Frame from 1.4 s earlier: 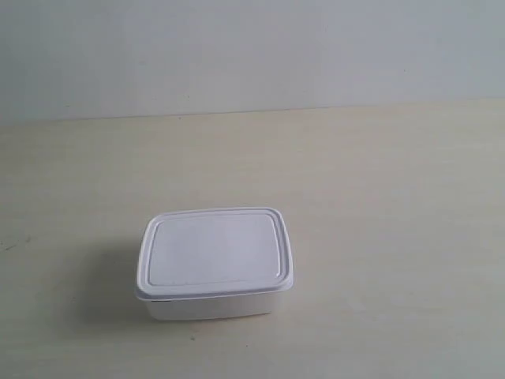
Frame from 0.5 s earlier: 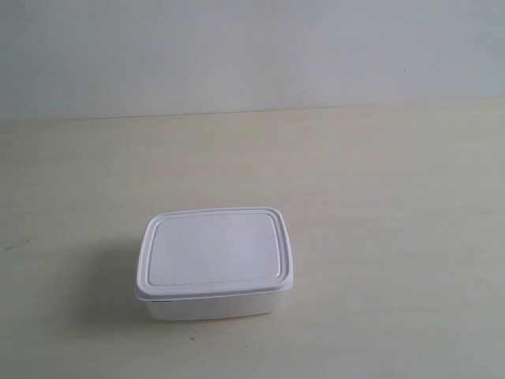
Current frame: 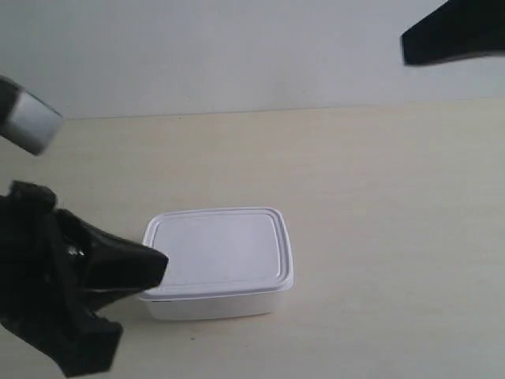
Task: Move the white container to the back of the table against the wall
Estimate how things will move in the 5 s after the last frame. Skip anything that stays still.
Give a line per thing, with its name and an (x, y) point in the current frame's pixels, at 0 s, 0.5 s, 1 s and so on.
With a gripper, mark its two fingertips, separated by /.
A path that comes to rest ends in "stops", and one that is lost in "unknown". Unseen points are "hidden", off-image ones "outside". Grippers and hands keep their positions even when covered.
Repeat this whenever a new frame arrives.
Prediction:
white lidded container: (215, 263) (215, 263) (215, 263) (215, 262) (218, 255) (216, 242) (220, 217) (224, 192) (222, 171) (222, 154) (224, 141)
robot's left gripper: (159, 265)/(161, 266) (179, 350)/(180, 351) (165, 347)/(166, 348) (173, 331)/(174, 331) (180, 310)/(181, 311) (173, 282)/(175, 282) (181, 270)/(182, 270) (204, 235)/(206, 236) (187, 200)/(188, 200) (192, 187)/(193, 187) (201, 168)/(202, 168)
robot's right gripper: (406, 49)/(406, 49) (292, 263)/(293, 262) (265, 327)/(265, 327) (252, 308)/(252, 307) (248, 295)/(249, 295) (244, 281)/(245, 280) (247, 259)/(247, 259) (253, 220)/(254, 220) (254, 200)/(254, 200) (248, 184)/(248, 184) (254, 168)/(255, 168)

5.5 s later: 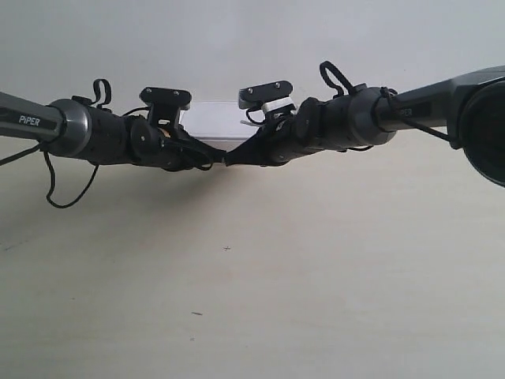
white lidded container: (226, 132) (228, 124) (231, 118) stops
robot's left gripper: (201, 156)/(202, 156) (202, 147)/(203, 147) (206, 143)/(207, 144) (209, 140)/(210, 140) (210, 151)/(210, 151) (199, 141)/(200, 141) (141, 109)/(143, 109) outside outside outside outside
robot's right gripper: (253, 154)/(253, 154) (251, 148)/(251, 148) (251, 146)/(251, 146) (256, 136)/(257, 136) (256, 147)/(256, 147) (256, 132)/(257, 132) (296, 78)/(297, 78) (457, 17)/(458, 17) (456, 20)/(457, 20) outside outside

